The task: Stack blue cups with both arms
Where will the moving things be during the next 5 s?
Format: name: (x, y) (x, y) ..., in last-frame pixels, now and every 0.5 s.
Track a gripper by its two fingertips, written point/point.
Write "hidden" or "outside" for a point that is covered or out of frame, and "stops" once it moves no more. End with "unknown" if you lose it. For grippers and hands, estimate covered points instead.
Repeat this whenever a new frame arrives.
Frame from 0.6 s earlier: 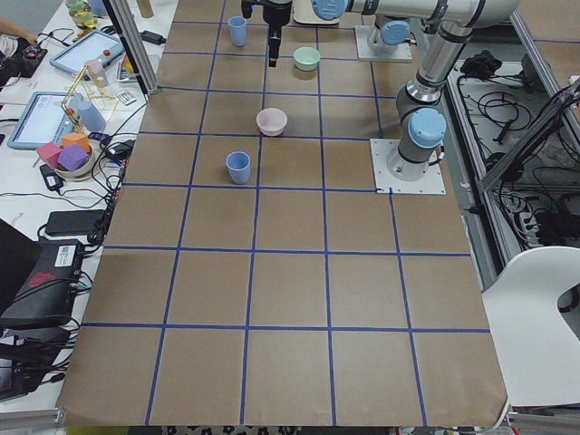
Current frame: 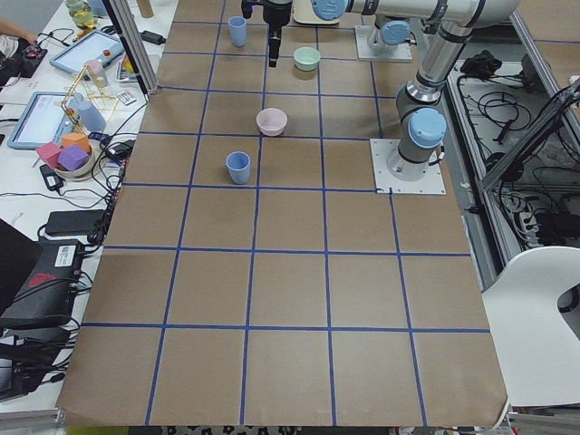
blue cup: (238, 168) (238, 168) (238, 168) (237, 165) (231, 148) (225, 131) (235, 115) (258, 100) (281, 86) (287, 82) (287, 82)
blue cup: (237, 31) (237, 31) (237, 31) (237, 31) (237, 31) (237, 31) (239, 27) (243, 21) (246, 15) hidden hidden
left gripper: (273, 67)/(273, 63) (261, 99)/(261, 95) (250, 131)/(250, 126) (239, 156)/(239, 150) (233, 138)/(233, 133) (226, 121)/(226, 117) (236, 105)/(236, 101) (258, 90)/(258, 86) (281, 76)/(281, 71) (277, 69)/(277, 64) (264, 64)/(264, 59)

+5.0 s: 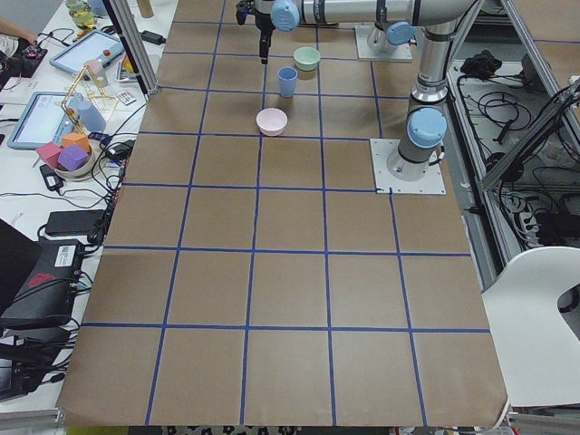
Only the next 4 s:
blue cup: hidden hidden (290, 57) (289, 61) (288, 67) stops
left gripper: (264, 64)/(264, 59) (266, 68)/(266, 62) (269, 71)/(269, 66) stops

